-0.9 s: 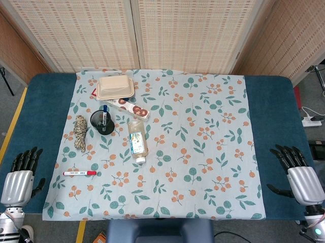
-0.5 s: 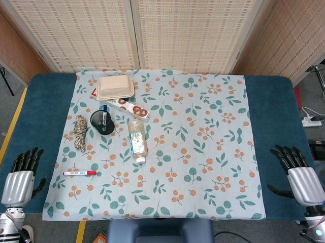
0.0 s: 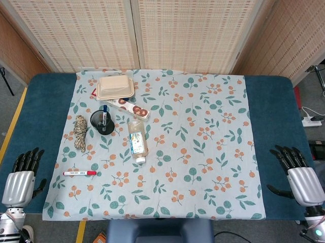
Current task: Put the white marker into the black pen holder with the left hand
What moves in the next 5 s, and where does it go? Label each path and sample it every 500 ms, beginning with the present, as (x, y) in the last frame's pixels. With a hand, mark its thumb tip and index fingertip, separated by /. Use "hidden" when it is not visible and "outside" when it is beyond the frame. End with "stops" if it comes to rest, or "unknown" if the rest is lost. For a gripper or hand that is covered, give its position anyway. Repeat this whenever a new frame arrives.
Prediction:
white marker with red cap: (80, 173) (80, 173) (80, 173) (80, 173) (80, 173) (80, 173) (80, 173) (80, 173) (79, 173) (77, 168) (70, 148)
left robot hand: (45, 180)/(44, 150) (64, 184)/(65, 156) (83, 182)/(86, 162) (86, 179)/(90, 162) (90, 177)/(94, 164) (91, 176)/(94, 165) (91, 175)/(94, 166) (91, 175)/(93, 167) (91, 174)/(93, 167) (88, 169)/(90, 163) (78, 151)/(81, 144)

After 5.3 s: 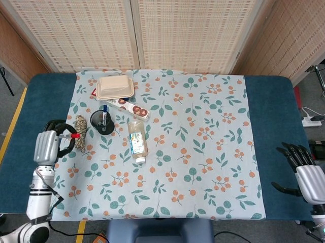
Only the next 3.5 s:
white marker with red cap: (65, 136) (86, 114) (96, 102) (99, 112) (102, 116) stops
left robot hand: (73, 139)/(75, 133) (86, 114)/(86, 105) (94, 101)/(94, 91) (95, 107)/(95, 92) (94, 107)/(95, 84) (71, 126)/(75, 102) (37, 158)/(43, 134) (17, 177)/(14, 151)
right robot hand: (272, 183)/(277, 148) (274, 182)/(280, 147) (273, 181)/(279, 147) (272, 181)/(277, 147) (270, 182)/(275, 148) (267, 186)/(270, 151) (262, 190)/(264, 155) (261, 190)/(263, 155)

